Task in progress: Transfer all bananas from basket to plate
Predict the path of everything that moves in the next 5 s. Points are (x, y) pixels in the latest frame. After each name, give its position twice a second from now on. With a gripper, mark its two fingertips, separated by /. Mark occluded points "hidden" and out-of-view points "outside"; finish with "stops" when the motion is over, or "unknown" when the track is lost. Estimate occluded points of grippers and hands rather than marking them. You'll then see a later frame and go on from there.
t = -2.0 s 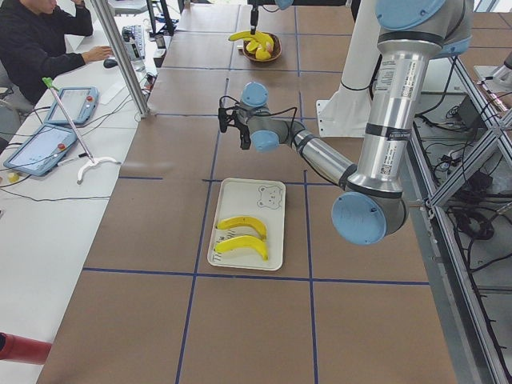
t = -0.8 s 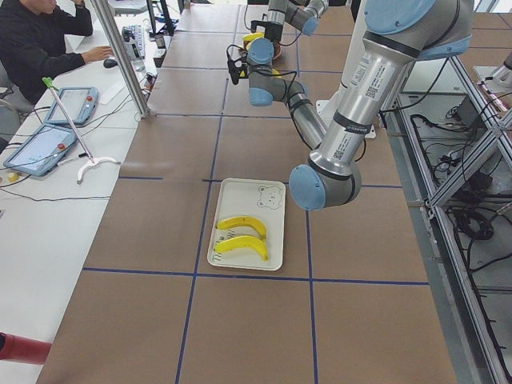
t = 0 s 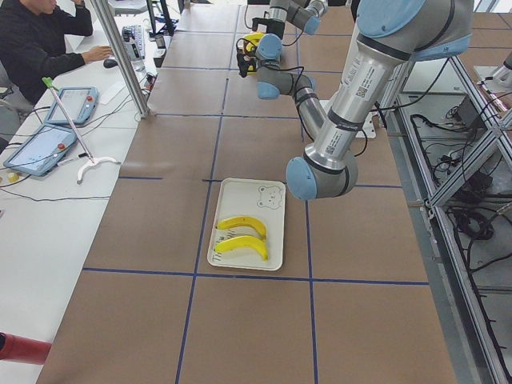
yellow banana: (265, 71) (264, 74) (259, 91) (250, 117) (241, 144) (239, 180) (240, 195) (242, 209) stops
robot's left gripper: (260, 81)/(256, 61) (260, 78)/(257, 65) (254, 76)/(253, 70) (245, 96)/(243, 89) (234, 149)/(232, 143) (231, 187)/(230, 180) (233, 210)/(231, 203) (236, 214)/(232, 198) (236, 189)/(232, 170) (236, 166)/(231, 147) (237, 163)/(232, 144)
robot's right gripper: (268, 69)/(267, 70) (269, 69)/(268, 70) (271, 64)/(269, 66) (272, 57)/(270, 60) (266, 53)/(265, 55) (264, 53)/(264, 55) (262, 51)/(262, 52) (256, 45)/(258, 46) (258, 34)/(259, 32) (261, 26)/(261, 23) (260, 25)/(261, 23)

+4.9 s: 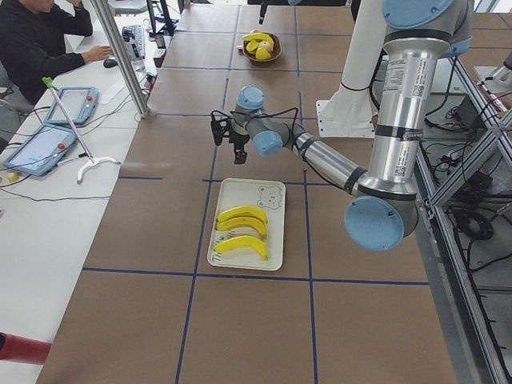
yellow banana: (258, 38) (258, 38) (258, 38) (257, 34) (253, 28) (249, 21) (253, 37) (257, 54) (262, 71) (264, 74) (264, 76)
robot's left gripper: (236, 163)/(231, 144) (237, 163)/(232, 144) (237, 163)/(232, 143) (237, 162)/(232, 143) (237, 161)/(232, 141) (238, 157)/(234, 138) (242, 134)/(237, 115) (248, 105)/(241, 85) (255, 89)/(250, 69) stops
robot's right gripper: (260, 24)/(261, 22) (262, 34)/(263, 30) (265, 39)/(266, 35) (266, 40)/(266, 38) (265, 29)/(265, 29) (257, 22)/(257, 23) (247, 46)/(248, 47) (258, 69)/(258, 70) (267, 76)/(266, 77) (271, 79)/(270, 80) (272, 79)/(271, 81)

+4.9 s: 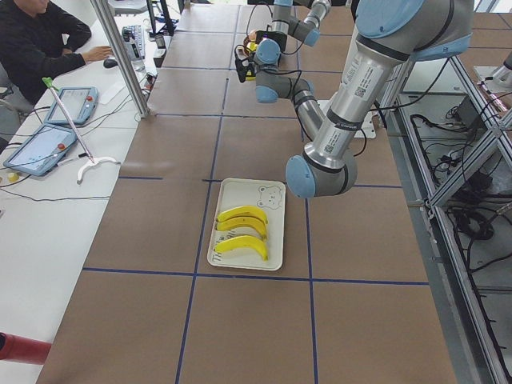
yellow banana: (265, 75) (263, 77) (261, 79) (259, 81) (247, 123) (238, 162) (242, 180) (246, 198) (246, 198) (246, 198) hidden
robot's left gripper: (258, 87)/(253, 67) (258, 84)/(254, 70) (257, 80)/(255, 73) (251, 83)/(249, 75) (236, 119)/(234, 113) (233, 170)/(231, 163) (239, 190)/(237, 183) (241, 192)/(236, 176) (232, 186)/(231, 166) (208, 213)/(214, 191) (209, 242)/(215, 217)
robot's right gripper: (272, 79)/(271, 81) (272, 80)/(271, 81) (273, 77)/(272, 79) (275, 72)/(272, 75) (270, 62)/(268, 64) (261, 56)/(261, 58) (252, 51)/(253, 51) (243, 40)/(244, 37) (240, 22)/(237, 14) (240, 5)/outside (244, 1)/outside

